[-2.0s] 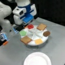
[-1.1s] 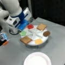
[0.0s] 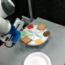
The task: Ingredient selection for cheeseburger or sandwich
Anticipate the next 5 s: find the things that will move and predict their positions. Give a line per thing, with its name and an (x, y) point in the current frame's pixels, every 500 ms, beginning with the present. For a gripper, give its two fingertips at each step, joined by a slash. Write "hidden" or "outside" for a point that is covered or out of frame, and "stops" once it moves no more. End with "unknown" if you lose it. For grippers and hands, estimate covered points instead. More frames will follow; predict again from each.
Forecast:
gripper: (17, 39)/(22, 31) (19, 42)/(23, 33) (19, 43)/(22, 35) (19, 44)/(21, 35) (19, 44)/(20, 36) (20, 45)/(21, 37) (21, 44)/(22, 37) (24, 43)/(24, 36) (24, 43)/(25, 36) (24, 44)/(24, 36) (24, 43)/(24, 37)

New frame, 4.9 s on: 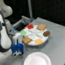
slice of bread: (26, 40) (26, 40) (26, 40) (23, 42) (25, 46) (28, 50) (31, 55) (34, 58) (35, 60) (35, 61) (36, 62)
gripper: (24, 43)/(24, 37) (24, 41)/(24, 39) (24, 41)/(24, 40) (21, 43)/(21, 42) (18, 44)/(18, 43) (24, 48)/(25, 46) (29, 56)/(29, 54) (31, 60)/(31, 58) (33, 62)/(33, 60) (33, 63)/(33, 61) (34, 63)/(34, 62)

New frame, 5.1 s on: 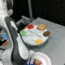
slice of bread: (36, 62) (38, 61) (38, 61) stops
gripper: (34, 63)/(34, 62) (35, 63)/(35, 62) outside/(35, 60) outside/(35, 58) outside/(33, 55) (28, 57)/(32, 47) (27, 44)/(34, 36) (27, 34)/(34, 28) (29, 33)/(35, 27) (32, 32)/(37, 26) (31, 33)/(37, 28)

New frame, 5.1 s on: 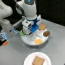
gripper: (31, 33)/(36, 29) (31, 34)/(37, 29) (31, 35)/(36, 30) (31, 35)/(36, 30) (31, 35)/(36, 31) (31, 36)/(36, 31) (31, 36)/(36, 31) (31, 35)/(36, 30) (31, 35)/(36, 31) stops

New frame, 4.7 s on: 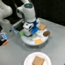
slice of bread: (42, 27) (41, 27) (40, 26) (40, 26) (39, 26) (38, 26) (35, 25) (33, 26) (32, 26) (31, 26) (30, 27)
green lettuce leaf: (23, 33) (23, 34) (23, 34) (22, 35) (22, 35) (23, 37) (24, 38) (25, 40) (26, 41) (27, 41) (28, 41)
red tomato slice: hidden hidden hidden hidden (28, 28) (27, 29) (25, 30) (24, 31) (23, 33) (23, 33) (23, 34)
yellow cheese slice: (39, 42) (40, 41) (40, 41) (41, 41) (41, 40) (43, 39) (44, 38) (45, 36) (46, 35) (46, 34) (46, 34)
brown burger patty: (47, 34) (47, 33) (46, 32) (46, 32) (46, 31) (45, 30) (44, 29) (43, 28) (42, 27) (41, 27) (40, 27)
gripper: (31, 36)/(36, 31) (32, 36)/(36, 31) (32, 36)/(36, 31) (32, 36)/(36, 30) (33, 36)/(35, 30) (33, 36)/(35, 31) (34, 36)/(33, 30) (34, 36)/(32, 31) (36, 36)/(32, 31) (36, 36)/(32, 32) (36, 36)/(32, 32)

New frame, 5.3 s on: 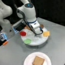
gripper: (36, 36)/(32, 32) (36, 35)/(33, 31) (36, 33)/(33, 29) (35, 31)/(32, 27) (31, 31)/(33, 26) (30, 31)/(34, 26) (27, 32)/(33, 25) (25, 35)/(31, 27) (19, 40)/(25, 32) (18, 41)/(23, 33) (18, 42)/(23, 35)

